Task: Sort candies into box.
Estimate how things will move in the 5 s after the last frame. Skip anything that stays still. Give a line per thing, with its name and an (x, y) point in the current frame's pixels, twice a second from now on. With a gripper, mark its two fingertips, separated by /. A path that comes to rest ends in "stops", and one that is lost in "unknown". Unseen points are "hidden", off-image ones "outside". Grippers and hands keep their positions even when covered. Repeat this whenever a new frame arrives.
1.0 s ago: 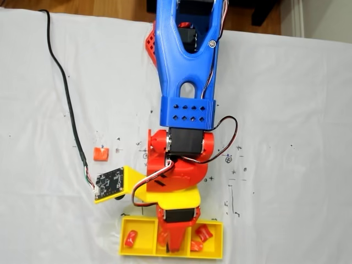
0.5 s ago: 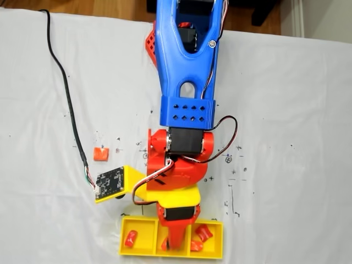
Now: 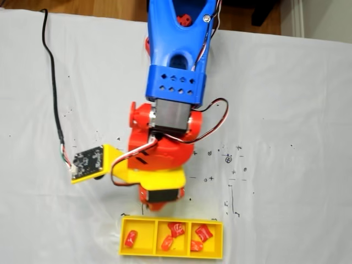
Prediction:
gripper: (158, 224)/(158, 224) (104, 182)/(104, 182) (93, 167)/(117, 162) (89, 169)/(124, 162) (96, 175)/(131, 168) (98, 177)/(111, 174) (96, 180)/(109, 179) (108, 222)/(123, 222) (135, 246)/(150, 247) (139, 253)/(154, 253) (140, 253)/(155, 252)

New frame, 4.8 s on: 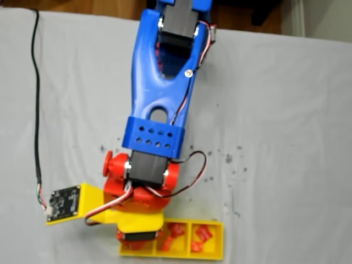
gripper: (140, 253)/(154, 253) (141, 252)/(168, 251) (141, 251)/(172, 250) (136, 243)/(136, 243) (175, 194)/(175, 194) (201, 148)/(201, 148) (198, 145)/(198, 145) (179, 143)/(179, 143) (175, 142)/(175, 142) stops

